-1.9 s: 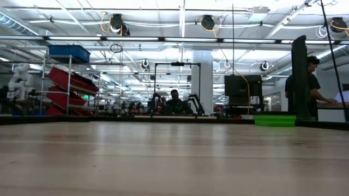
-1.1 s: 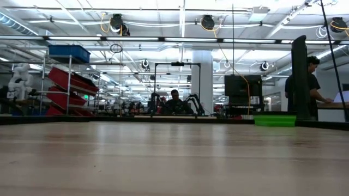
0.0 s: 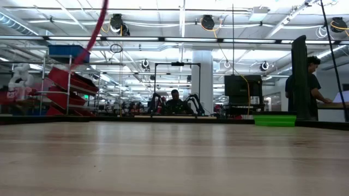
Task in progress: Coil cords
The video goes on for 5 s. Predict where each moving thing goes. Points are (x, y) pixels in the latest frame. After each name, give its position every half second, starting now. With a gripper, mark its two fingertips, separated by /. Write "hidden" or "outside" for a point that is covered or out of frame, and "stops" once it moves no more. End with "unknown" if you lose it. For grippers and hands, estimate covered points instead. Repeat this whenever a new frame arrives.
red cord: (74, 65) hidden hidden hidden hidden hidden hidden hidden hidden hidden (221, 6)

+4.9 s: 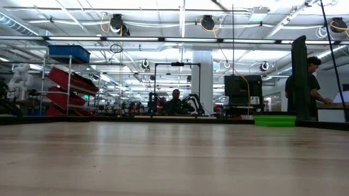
red cord: (221, 6) hidden hidden hidden hidden hidden hidden (158, 121) (217, 91) (245, 79) (245, 79)
black spool: hidden hidden hidden hidden hidden hidden hidden hidden hidden (237, 3) (229, 13)
robot's left gripper: outside outside outside outside outside outside outside outside outside outside (216, 19)/(216, 19)

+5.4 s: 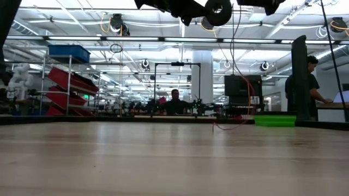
red cord: (244, 77) (240, 89) (237, 100) (228, 92) (220, 84) (213, 79) (207, 76) (209, 73) (216, 70) (223, 68) (208, 68)
black spool: (218, 10) (212, 10) (197, 34) (199, 25) (201, 17) (206, 12) (212, 10) (215, 5) (217, 1) hidden hidden
robot's left gripper: (207, 15)/(207, 15) (202, 10)/(202, 10) (186, 36)/(186, 36) (176, 34)/(176, 33) (185, 17)/(185, 17) (186, 16)/(186, 16) (198, 12)/(198, 12) (199, 2)/(199, 2) outside outside outside
robot's right gripper: (238, 4)/(238, 4) (225, 27)/(225, 27) (233, 43)/(233, 43) (223, 30)/(223, 30) (209, 14)/(209, 14) (202, 11)/(202, 11) (201, 5)/(201, 5) (203, 4)/(203, 4) (207, 5)/(204, 9) (208, 8)/(204, 13) outside

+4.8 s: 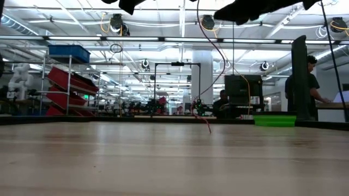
red cord: (224, 68) (192, 69) (190, 72) (191, 75) (189, 75) (189, 75) (188, 75) (181, 72) (174, 69) (178, 70) (204, 70)
robot's right gripper: (214, 17)/(213, 20) outside outside outside/(174, 1) outside/(171, 7) outside/(171, 7) outside/(172, 6) (172, 7)/(172, 7) (163, 15)/(163, 15) (165, 24)/(165, 24) (185, 47)/(185, 47)

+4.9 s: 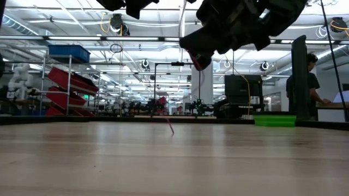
red cord: (198, 71) (225, 68) (252, 64) (262, 56) (254, 43) (240, 39) (232, 41) (234, 44) (234, 44) (229, 37) (214, 33)
black spool: (191, 0) (201, 1) (210, 1) (216, 1) (215, 5) (216, 6) hidden hidden hidden hidden hidden
robot's left gripper: outside outside outside outside (199, 1)/(199, 1) (198, 11)/(198, 11) outside outside outside outside outside
robot's right gripper: (179, 44)/(179, 44) (208, 51)/(208, 51) (232, 37)/(232, 37) (242, 24)/(242, 24) (239, 2)/(239, 2) outside outside outside outside outside outside

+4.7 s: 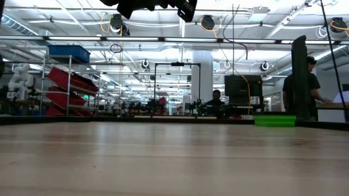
red cord: (224, 34) (207, 32) (192, 35) (188, 44) (205, 42) (208, 46) (210, 49) (208, 50) (213, 49) (226, 48) (250, 47)

